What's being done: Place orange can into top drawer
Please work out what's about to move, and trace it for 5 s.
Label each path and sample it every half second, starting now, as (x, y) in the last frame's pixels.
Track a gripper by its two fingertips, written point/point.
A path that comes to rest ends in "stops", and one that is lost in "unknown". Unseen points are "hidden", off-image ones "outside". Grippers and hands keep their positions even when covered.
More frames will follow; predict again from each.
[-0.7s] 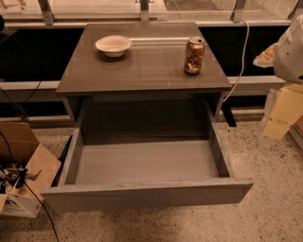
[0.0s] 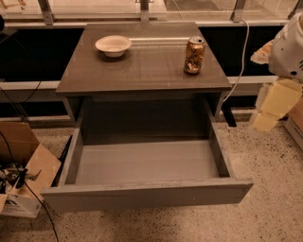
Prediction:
robot gripper: (256, 135)/(251, 59) (238, 113)/(244, 50) (219, 92)/(236, 41) (203, 74)/(227, 34) (191, 65)/(216, 33) (179, 55)/(205, 31) (178, 50)/(200, 32) (180, 49)/(198, 37) (183, 52)/(195, 42) (185, 53)/(193, 45) (186, 50)/(192, 42)

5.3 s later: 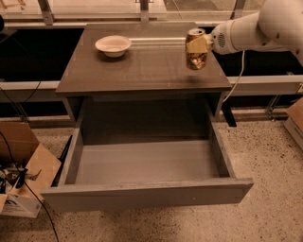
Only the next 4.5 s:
orange can: (196, 49) (190, 67) (186, 74) (181, 83) (176, 108) (171, 129) (166, 139) (162, 149) (160, 155) (160, 158)
robot gripper: (187, 48)/(193, 38) (183, 69)/(188, 56) (179, 77)/(184, 63) (175, 85)/(179, 71) (170, 110)/(174, 96) (166, 131)/(169, 118) (161, 140)/(165, 127) (157, 148)/(160, 137) (152, 154)/(159, 138) (152, 164)/(172, 132)

